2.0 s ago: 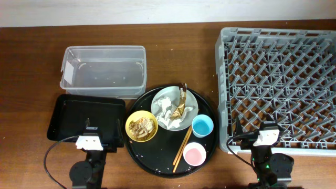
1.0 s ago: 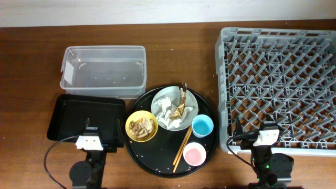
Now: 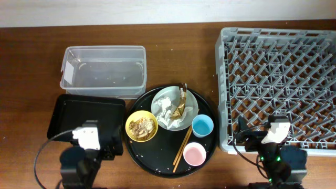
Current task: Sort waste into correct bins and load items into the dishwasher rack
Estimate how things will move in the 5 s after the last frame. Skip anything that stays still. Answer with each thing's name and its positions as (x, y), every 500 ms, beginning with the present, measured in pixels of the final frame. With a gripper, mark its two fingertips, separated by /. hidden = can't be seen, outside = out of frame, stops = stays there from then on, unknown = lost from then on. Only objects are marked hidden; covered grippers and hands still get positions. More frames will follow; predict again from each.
gold wrapper: (180, 103) (180, 103) (180, 103) (180, 103) (145, 77) (123, 69) (122, 72) stops
small white tissue: (163, 104) (163, 104) hidden hidden (163, 104) hidden hidden hidden (110, 78) (110, 78) hidden
large white tissue: (173, 115) (173, 115) (173, 115) (173, 115) (173, 115) (173, 115) (173, 115) (173, 115) (173, 115) (172, 116) (127, 83)
robot's left gripper: (92, 127)/(119, 127) (94, 116)/(121, 114) (166, 85)/(187, 95) (180, 105)/(181, 105) (156, 67)/(156, 67) (139, 80)/(154, 82) (163, 105)/(164, 106) (126, 63)/(128, 63) (155, 88)/(171, 93) (174, 118)/(174, 118) (124, 60)/(124, 60)

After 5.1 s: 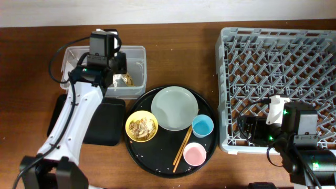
yellow bowl: (142, 126) (142, 126) (139, 123) (137, 120) (125, 117) (100, 111) (101, 99) (98, 97) (105, 103) (139, 126) (145, 130)
food scraps: (142, 128) (142, 128) (139, 125) (136, 123) (123, 120) (96, 118) (101, 119) stops
robot's left gripper: (112, 58)/(119, 58) (137, 93)/(155, 96) (153, 131)/(162, 133) (153, 133)/(153, 133) (130, 110)/(130, 110) (102, 106)/(102, 106) (100, 98)/(100, 98) (98, 97)/(98, 97) (98, 98)/(98, 98) (153, 132)/(153, 132) (158, 127)/(170, 131)

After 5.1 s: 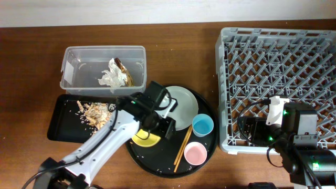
pink cup: (195, 153) (193, 153) (177, 103) (192, 99) (194, 101) (238, 86) (285, 96) (315, 120) stops
blue cup: (202, 125) (202, 125) (202, 125) (202, 125) (202, 125) (202, 125) (202, 125) (202, 125) (200, 125) (192, 116) (179, 83)
robot's left gripper: (163, 129)/(174, 133) (183, 149)/(187, 152) (168, 102)/(168, 102) (185, 98)/(185, 98) (187, 100)/(187, 100) (165, 103)/(174, 102) (122, 101)/(137, 99) (121, 101)/(137, 99) (178, 107)/(193, 113) (184, 117)/(184, 117) (179, 85)/(179, 85)
robot's right gripper: (240, 120)/(268, 121) (240, 121)/(268, 123) (237, 121)/(264, 123) (202, 111)/(210, 101) (198, 111)/(199, 103) (204, 106)/(210, 103) (311, 98)/(324, 109) (302, 106)/(321, 127) (256, 90)/(281, 102) (256, 91)/(281, 102) (206, 100)/(216, 92)

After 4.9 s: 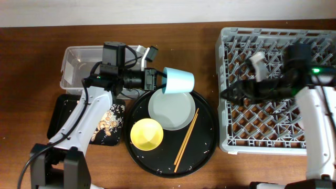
yellow bowl: (146, 134) (146, 134) (146, 134) (146, 134) (146, 134) (146, 134) (146, 134) (146, 134) (148, 135) (182, 103) (219, 69)
blue cup: (177, 81) (185, 88) (182, 86) (183, 85) (237, 95) (295, 107) (296, 106) (296, 106) (296, 106) hidden hidden
robot's left gripper: (174, 81)/(174, 81) (183, 88)/(183, 88) (182, 89)/(182, 89) (181, 87)/(184, 87) (142, 93)/(154, 91) (135, 92)/(149, 90) (118, 108)/(136, 106) (97, 117)/(119, 109) stops
robot's right gripper: (222, 95)/(237, 93) (190, 104)/(194, 90) (188, 99)/(191, 89) (189, 96)/(193, 87) (265, 94)/(279, 98) (294, 98)/(315, 116) (237, 81)/(261, 87) (163, 129)/(180, 122) (163, 136)/(170, 134) (161, 138)/(165, 136) (182, 115)/(182, 115)

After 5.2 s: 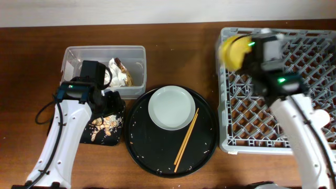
yellow bowl: (236, 53) (296, 44) hidden (269, 57) (269, 57) hidden hidden (269, 57) stops
grey plate: (172, 108) (172, 108) (172, 108) (172, 108) (172, 110) (214, 70) hidden hidden hidden (250, 56) (250, 56)
robot's right gripper: (256, 59)/(256, 59) (314, 56)/(314, 56) (278, 75)/(280, 75) (219, 75)/(233, 77) (190, 109)/(195, 109) (221, 77)/(222, 77) (282, 45)/(283, 45) (261, 62)/(271, 63) (212, 94)/(231, 95) (186, 136)/(201, 139) (192, 139)/(201, 141)

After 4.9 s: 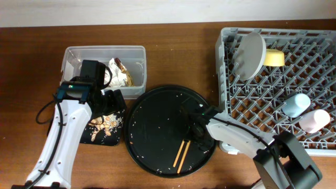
wooden chopstick: (188, 143) (200, 137) (212, 117) (224, 115) (229, 114) hidden hidden hidden (229, 114) stops
wooden chopstick: (185, 138) (182, 137) (181, 138) (181, 138) (181, 138) (181, 138) (191, 132) (208, 124) (225, 115) (232, 112) (232, 112)
round black tray: (172, 131) (168, 131) (165, 134) stops
robot's left gripper: (95, 116)/(121, 106) (95, 116)/(121, 106) (95, 116)/(121, 106) (95, 116)/(121, 106) (95, 116)/(121, 106) (95, 116)/(121, 106) (95, 116)/(121, 106) (95, 116)/(121, 106) (95, 116)/(121, 106) (104, 114)/(131, 111) (97, 126)/(126, 124)
robot's right gripper: (189, 138)/(202, 142) (193, 139)/(194, 139) (211, 110)/(211, 110) (233, 101)/(239, 101) (206, 94)/(217, 93) (175, 135)/(187, 134) (184, 136)/(184, 136) (236, 97)/(236, 97) (234, 100)/(241, 100) (230, 91)/(251, 91) (234, 109)/(261, 105)

